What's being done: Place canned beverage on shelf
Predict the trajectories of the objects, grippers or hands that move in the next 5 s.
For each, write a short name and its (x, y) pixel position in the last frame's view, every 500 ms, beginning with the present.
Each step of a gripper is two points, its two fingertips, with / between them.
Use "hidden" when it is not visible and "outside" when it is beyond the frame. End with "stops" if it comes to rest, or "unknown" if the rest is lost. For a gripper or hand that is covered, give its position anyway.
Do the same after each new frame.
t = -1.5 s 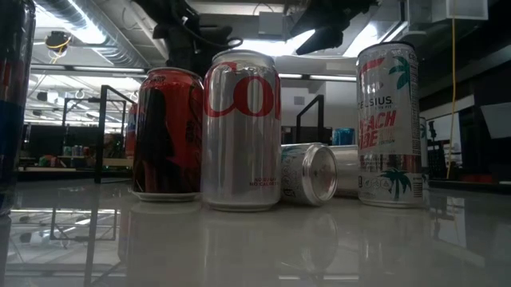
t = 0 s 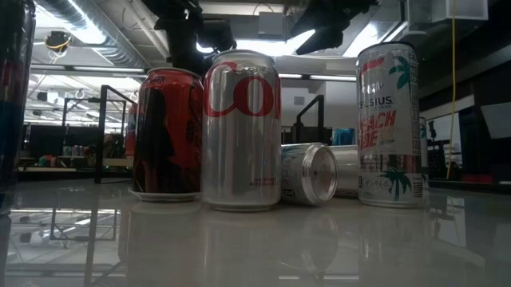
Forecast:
robot's left gripper: (189, 125)/(206, 124) (189, 126)/(209, 124) (189, 127)/(211, 123) (198, 118)/(219, 113) (207, 111)/(218, 108) (212, 109)/(211, 110) (206, 116)/(202, 113) (205, 118)/(202, 115) (204, 118)/(201, 116) (195, 118)/(192, 115) (178, 99)/(176, 95)

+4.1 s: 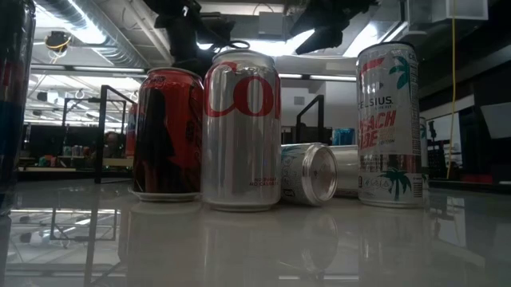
robot's left gripper: (203, 118)/(201, 116) (192, 116)/(190, 112) (174, 99)/(171, 95) (160, 100)/(158, 96) (146, 109)/(143, 108) (144, 109)/(141, 109) (145, 109)/(141, 108) (158, 92)/(157, 90) (185, 70)/(188, 61) (199, 57)/(201, 43) (201, 52)/(201, 37)
robot's right gripper: (291, 34)/(297, 53) (291, 34)/(297, 53) (291, 34)/(297, 53) (291, 35)/(297, 53) (291, 35)/(297, 53) (291, 35)/(297, 53) (291, 35)/(297, 53) (291, 35)/(297, 53) (306, 13)/(311, 37) (346, 19)/(353, 36) (372, 67)/(388, 72)

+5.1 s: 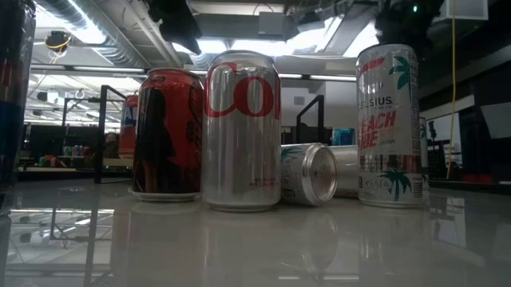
white Celsius can: (412, 151) (412, 151) (412, 151) (412, 151) (412, 151) (412, 151) (412, 151) (413, 147) (417, 131) hidden (353, 49)
robot's right gripper: (378, 77)/(396, 80) (390, 110)/(410, 112) (397, 126)/(417, 126) (402, 126)/(416, 127) (403, 126)/(415, 127) (408, 135)/(419, 135) (406, 142)/(417, 141) (409, 141)/(415, 140) (416, 110)/(422, 112) (382, 70)/(386, 79) (368, 19)/(366, 35)

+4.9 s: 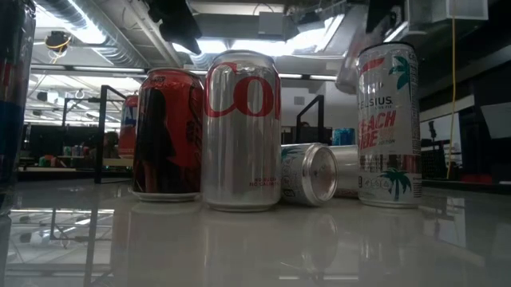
white Celsius can: (358, 53) (335, 34) (301, 56) (288, 78) (287, 100) (289, 115) (290, 121) (288, 122) stops
robot's left gripper: (201, 53)/(201, 38) (201, 53)/(201, 38) (201, 53)/(201, 38) (201, 53)/(201, 38) (201, 53)/(201, 38) (204, 65)/(204, 52) (210, 78)/(211, 67) stops
robot's right gripper: (368, 30)/(368, 44) (345, 12)/(340, 30) (299, 27)/(294, 37) (292, 81)/(290, 85) (290, 98)/(286, 101) (290, 104)/(287, 107) (293, 112)/(289, 114) stops

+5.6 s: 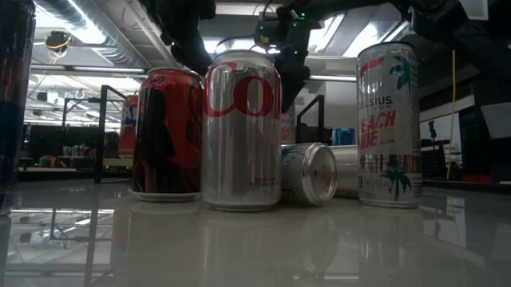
robot's left gripper: (210, 77)/(211, 66) (210, 77)/(211, 66) (210, 77)/(211, 66) (210, 77)/(211, 66) (210, 77)/(211, 66) (210, 77)/(211, 66) (210, 77)/(211, 66) (210, 77)/(211, 66) (207, 56)/(206, 33) (138, 51)/(128, 10) (94, 35)/outside
robot's right gripper: (283, 111)/(279, 111) (282, 111)/(280, 111) (287, 113)/(285, 112) (288, 114)/(287, 113) (287, 114)/(286, 113) (285, 114)/(284, 113) (285, 114)/(284, 113) (287, 106)/(286, 104) (309, 59)/(306, 63) outside/(307, 16) outside

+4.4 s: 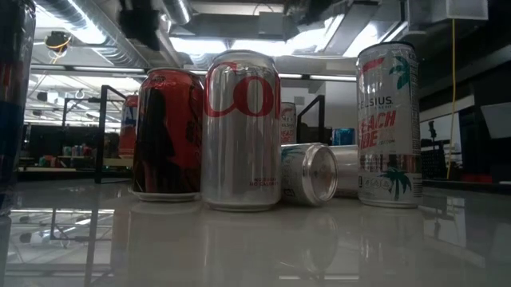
blue slim can: (3, 102) (3, 102) (3, 102) (3, 102) (6, 102) (12, 101) (17, 98) (56, 82) (145, 52) hidden hidden
robot's left gripper: (154, 51)/(146, 14) (103, 39)/outside (46, 9)/outside outside outside (8, 99)/outside (19, 98)/outside (86, 47)/(61, 13) (160, 21)/(155, 1) (206, 62)/(205, 56) (210, 108)/(208, 104)
robot's right gripper: (316, 5)/(307, 23) outside (345, 9)/(322, 33) (321, 12)/(306, 36) (309, 4)/(296, 29) (306, 1)/(293, 27) (306, 1)/(293, 27) (306, 1)/(293, 27) outside/(291, 26) outside/(275, 19) (274, 19)/(276, 38)

